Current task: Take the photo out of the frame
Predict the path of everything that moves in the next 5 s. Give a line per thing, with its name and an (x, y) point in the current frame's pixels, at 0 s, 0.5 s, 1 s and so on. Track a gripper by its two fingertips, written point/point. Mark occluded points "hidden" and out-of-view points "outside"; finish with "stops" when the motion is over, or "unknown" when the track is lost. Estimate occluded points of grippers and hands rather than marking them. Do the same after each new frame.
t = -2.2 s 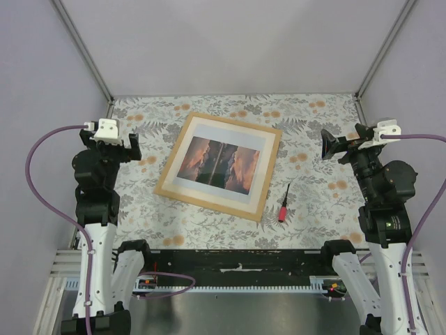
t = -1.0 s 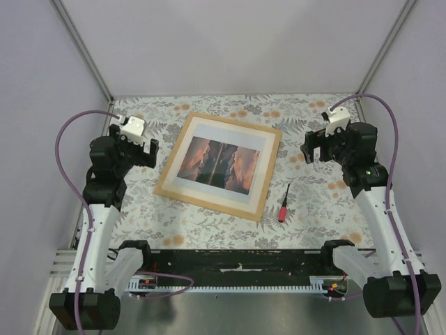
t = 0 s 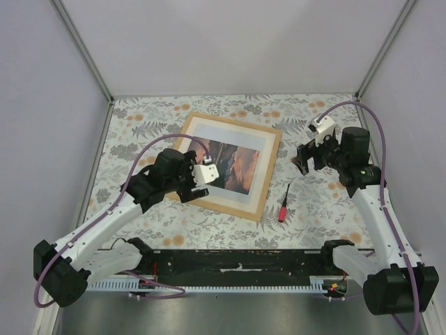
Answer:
robot's left gripper: (190, 165)/(198, 188) (201, 176)/(204, 200) (205, 179)/(206, 203) (208, 182)/(207, 205) (209, 184)/(207, 207) (209, 186)/(207, 208) (210, 187)/(208, 207) (213, 188)/(210, 207) (215, 194)/(213, 205) (215, 199)/(214, 205) (216, 201)/(215, 206)

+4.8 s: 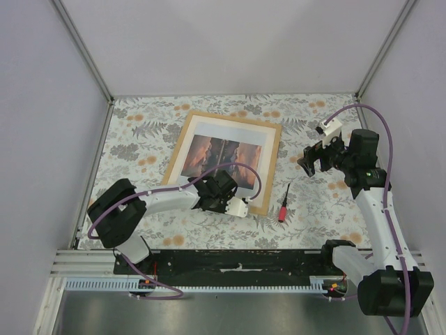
robot's left gripper: (215, 200)/(214, 205) (216, 203)/(215, 207) (217, 202)/(216, 206) (221, 197)/(220, 202) (227, 188)/(227, 188) (222, 199)/(222, 202) (224, 200)/(223, 209) (223, 200)/(222, 206) (224, 199)/(222, 207) (219, 199)/(218, 209) (218, 200)/(215, 213)
robot's right gripper: (298, 160)/(317, 147) (295, 165)/(313, 149) (292, 179)/(305, 155) (290, 195)/(299, 170) (285, 208)/(287, 182) (284, 203)/(289, 179) (284, 198)/(292, 174) (285, 195)/(295, 172) (285, 195)/(295, 172) (287, 194)/(299, 171) (287, 194)/(299, 172)

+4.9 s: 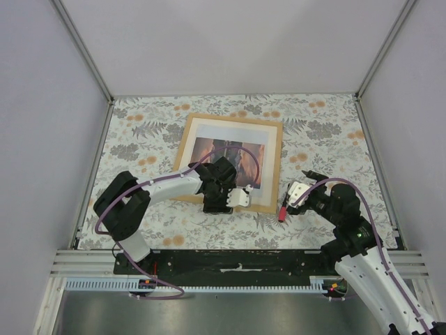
robot's left gripper: (218, 200)/(216, 214) (217, 200)/(216, 209) (215, 203)/(215, 203) (215, 203)/(215, 203) (217, 201)/(217, 201) (219, 199)/(219, 199) (221, 196)/(221, 196) (221, 196)/(221, 196) (221, 195)/(221, 195) (221, 193)/(221, 193) (211, 170)/(214, 189)
robot's right gripper: (287, 194)/(299, 171) (287, 194)/(299, 172) (287, 194)/(299, 172) (286, 196)/(298, 173) (283, 205)/(288, 181) (278, 213)/(279, 188) (272, 218)/(269, 194) (271, 213)/(269, 192) (268, 207)/(266, 191) (267, 194)/(267, 191) (268, 194)/(268, 190)

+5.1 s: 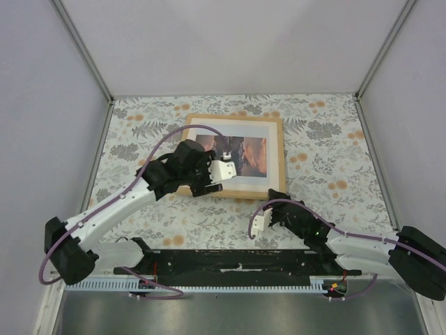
wooden picture frame with photo: (231, 156) (227, 144) (235, 138) (247, 131) (249, 128) (248, 128) (247, 123) (253, 116) (264, 114) (272, 114) (287, 112)
robot's left gripper: (206, 166)/(211, 186) (155, 151)/(174, 170) (138, 161)/(162, 175) (148, 162)/(169, 178) (145, 163)/(167, 179) (161, 163)/(179, 180) (157, 163)/(177, 180) stops
robot's right gripper: (268, 194)/(268, 190) (262, 179)/(263, 175) (269, 175)/(270, 170) (277, 167)/(280, 162) (279, 158)/(281, 152) (277, 157)/(281, 152) (274, 150)/(277, 145) (276, 139)/(281, 135) (282, 131)/(287, 127) (289, 120)/(295, 118) (311, 110)/(316, 109)

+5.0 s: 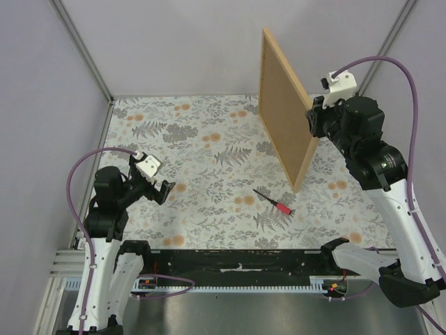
wooden picture frame with photo: (286, 112) (302, 114) (302, 116) (297, 120) (278, 128) (253, 141) (231, 157) stops
robot's right gripper: (309, 111)/(313, 109) (337, 109)/(342, 109) (353, 117)/(359, 117) (344, 132)/(349, 133) (329, 145)/(333, 145) (299, 158)/(303, 158) (284, 173)/(288, 172) (283, 179)/(291, 176) (278, 200)/(286, 189) (279, 209)/(284, 201) (286, 213)/(287, 208)

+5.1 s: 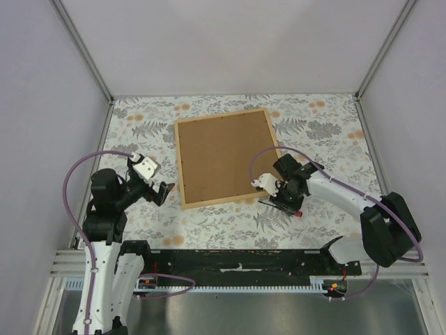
red-handled screwdriver: (282, 208) (271, 192) (254, 170) (255, 165) (254, 166) (254, 166) (254, 166) (255, 163) (255, 161) (253, 161) (249, 164)
robot's left gripper: (154, 165)/(173, 182) (168, 159)/(182, 181) (208, 154)/(214, 177) (220, 154)/(224, 175) (229, 149)/(235, 165) (236, 155)/(239, 165) (238, 160)/(238, 160) (237, 155)/(237, 155) (235, 154)/(235, 154) (232, 154)/(232, 154) (231, 153)/(231, 153)
robot's right gripper: (287, 214)/(289, 210) (277, 197)/(278, 192) (260, 173)/(261, 168) (261, 172)/(263, 166) (257, 173)/(259, 167) (258, 170)/(260, 164) (258, 170)/(260, 165) (259, 175)/(269, 148) (253, 183)/(260, 153) (248, 178)/(257, 152) (244, 179)/(251, 156)

